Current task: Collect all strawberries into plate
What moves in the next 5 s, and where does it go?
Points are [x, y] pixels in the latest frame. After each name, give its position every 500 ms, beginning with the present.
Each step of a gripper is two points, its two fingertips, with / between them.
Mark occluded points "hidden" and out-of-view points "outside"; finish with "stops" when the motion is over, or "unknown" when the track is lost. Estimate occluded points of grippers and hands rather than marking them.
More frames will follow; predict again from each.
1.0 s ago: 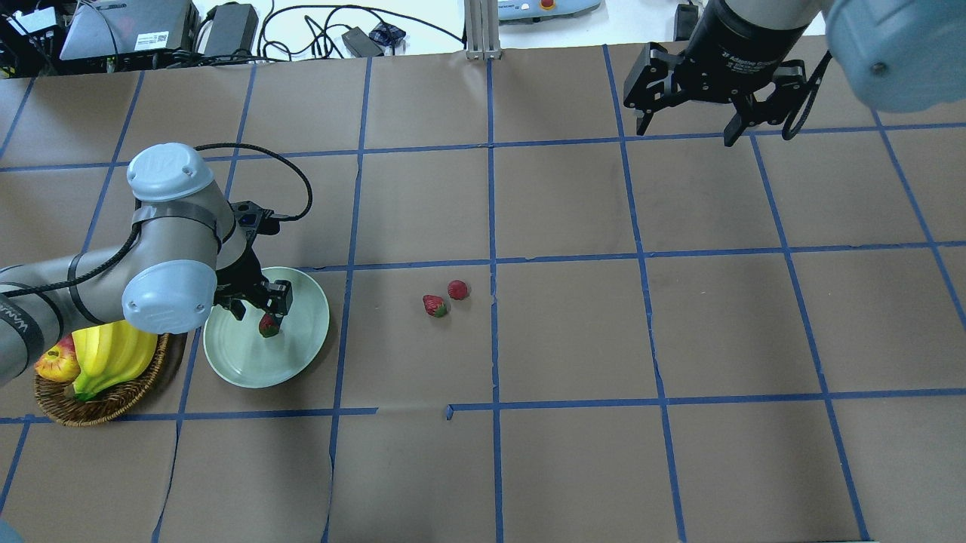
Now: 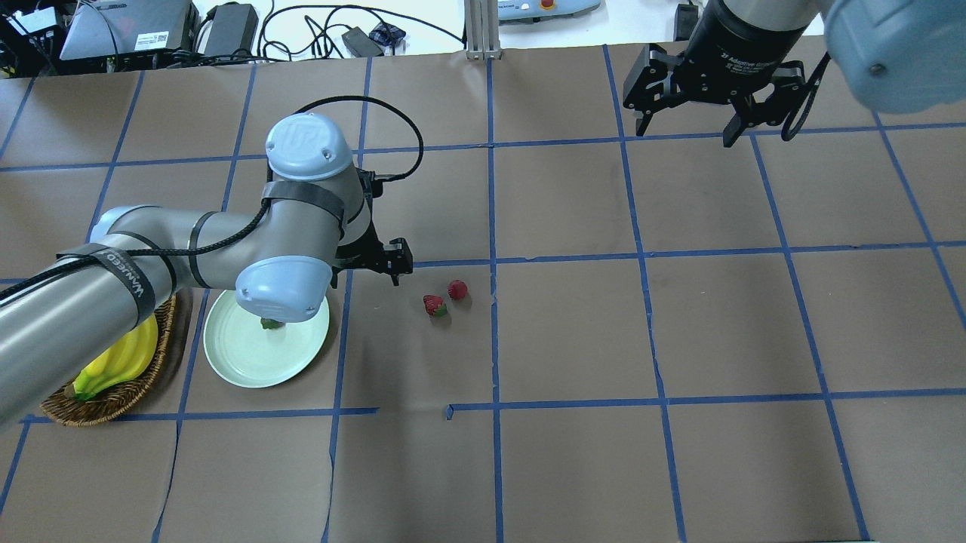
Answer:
red strawberry with green top: [435, 305] [435, 305] [432, 304] [392, 301] [351, 297] [311, 295] [285, 321] [293, 323] stops
robot's left gripper: [337, 282]/[393, 279] [396, 301]/[446, 297] [404, 306]/[450, 302] [419, 307]/[439, 306] [392, 279]/[411, 278] [303, 299]/[324, 300] [275, 324]/[298, 326] [300, 283]/[356, 281] [366, 262]/[421, 254] [416, 257]/[468, 248] [435, 277]/[480, 269]

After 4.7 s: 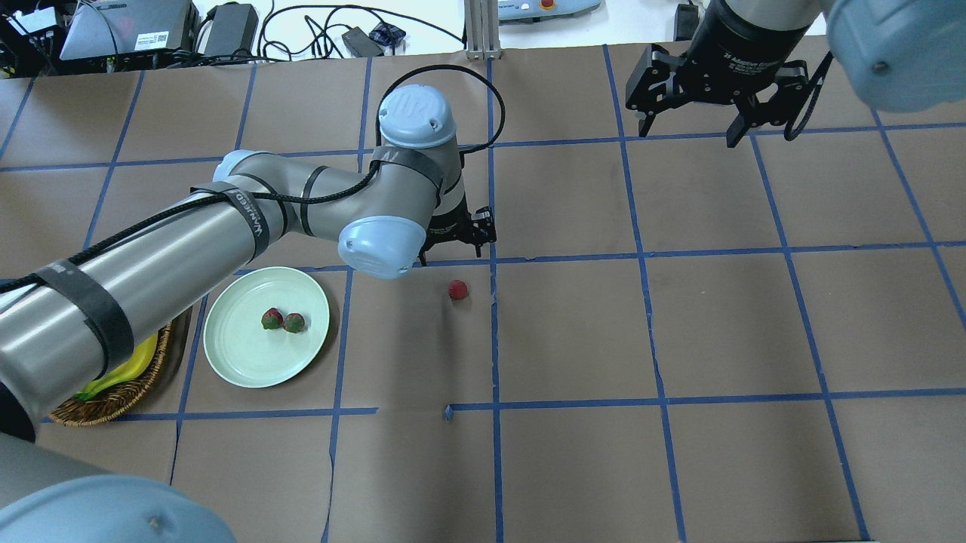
round red strawberry: [457, 290] [453, 282] [449, 275] [402, 272] [287, 301] [220, 325] [228, 335] stops
robot's left gripper: [427, 262]/[476, 253] [437, 288]/[476, 282] [447, 291]/[464, 289] [401, 268]/[420, 268] [282, 304]/[302, 308] [200, 333]/[219, 335] [215, 334]/[235, 336] [204, 279]/[255, 287] [205, 180]/[270, 184] [200, 127]/[275, 129] [196, 140]/[275, 139]

